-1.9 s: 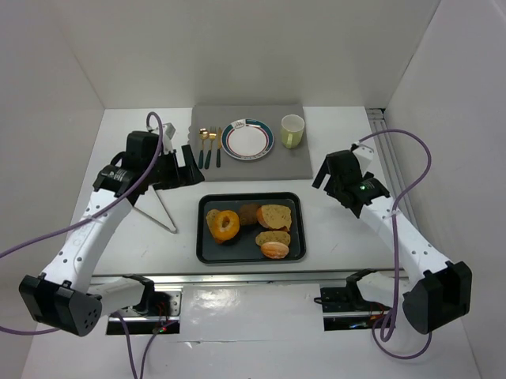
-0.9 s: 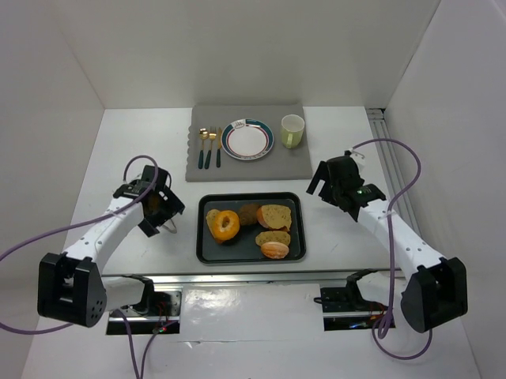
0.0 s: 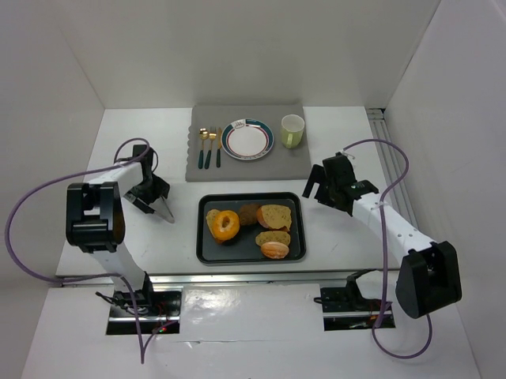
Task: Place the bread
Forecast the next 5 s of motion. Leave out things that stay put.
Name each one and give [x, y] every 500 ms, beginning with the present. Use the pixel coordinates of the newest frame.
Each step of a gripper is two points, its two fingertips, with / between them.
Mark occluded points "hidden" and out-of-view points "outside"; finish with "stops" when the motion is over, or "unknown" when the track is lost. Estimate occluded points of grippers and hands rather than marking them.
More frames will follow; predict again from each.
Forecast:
metal tongs: [154, 200] [148, 176] [192, 171] [200, 191] [197, 221] [195, 228] [198, 229] [203, 169] [220, 141] [233, 138] [217, 146]
orange bagel: [225, 225] [225, 225] [225, 225] [225, 225] [225, 225] [225, 225] [225, 225] [229, 160] [239, 134] [248, 136] [249, 137]
robot's left gripper: [151, 212]/[164, 197] [151, 188]/[156, 184] [185, 184]/[198, 183] [184, 199]/[199, 200] [179, 229]/[193, 230] [182, 240]/[194, 240] [187, 241]/[195, 241] [188, 192]/[197, 191] [217, 146]/[225, 144] [222, 149]/[237, 145] [212, 146]/[225, 143]
robot's right gripper: [306, 193]/[331, 202] [305, 190]/[330, 200] [303, 175]/[327, 184] [303, 174]/[327, 184] [303, 175]/[327, 184] [301, 176]/[325, 185] [303, 176]/[328, 184] [307, 173]/[333, 182] [312, 175]/[338, 184] [316, 184]/[343, 194] [317, 184]/[343, 194]

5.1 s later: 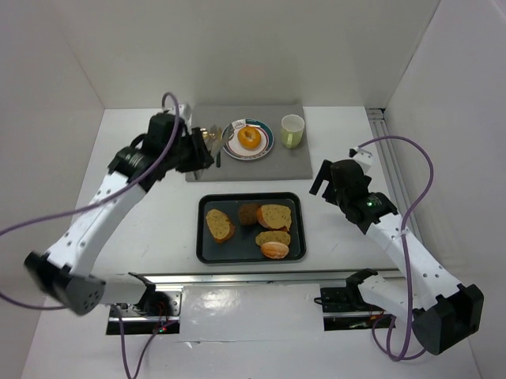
metal tongs: [211, 148] [199, 223] [197, 235] [200, 231] [200, 182] [208, 140] [214, 139] [216, 145] [205, 136] [150, 147] [155, 179]
bread slice: [220, 226] [220, 226] [220, 226] [221, 216] [219, 166] [227, 126] [235, 129] [237, 137] stops
robot's left gripper: [201, 162]/[214, 160] [187, 233]/[199, 231] [186, 247]/[198, 244] [193, 248]/[200, 246] [191, 189]/[199, 187] [206, 143]/[212, 141] [212, 148]/[218, 145] [208, 158]/[220, 152] [194, 144]/[205, 141] [148, 161]/[157, 158] [144, 184]/[162, 176]
robot's right gripper: [315, 184]/[342, 194] [308, 187]/[334, 195] [307, 182]/[333, 192] [307, 181]/[333, 191] [304, 182]/[330, 192] [305, 182]/[331, 192] [305, 182]/[331, 193] [305, 183]/[330, 193] [304, 183]/[329, 193] [298, 187]/[324, 196] [291, 188]/[316, 196]

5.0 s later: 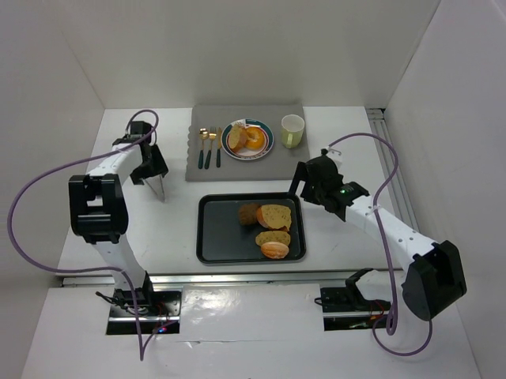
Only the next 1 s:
robot's left gripper: [143, 183]/[162, 176] [144, 172]/[168, 162] [195, 172]/[219, 170]
robot's right gripper: [291, 188]/[317, 196] [294, 186]/[320, 194] [301, 190]/[327, 199]

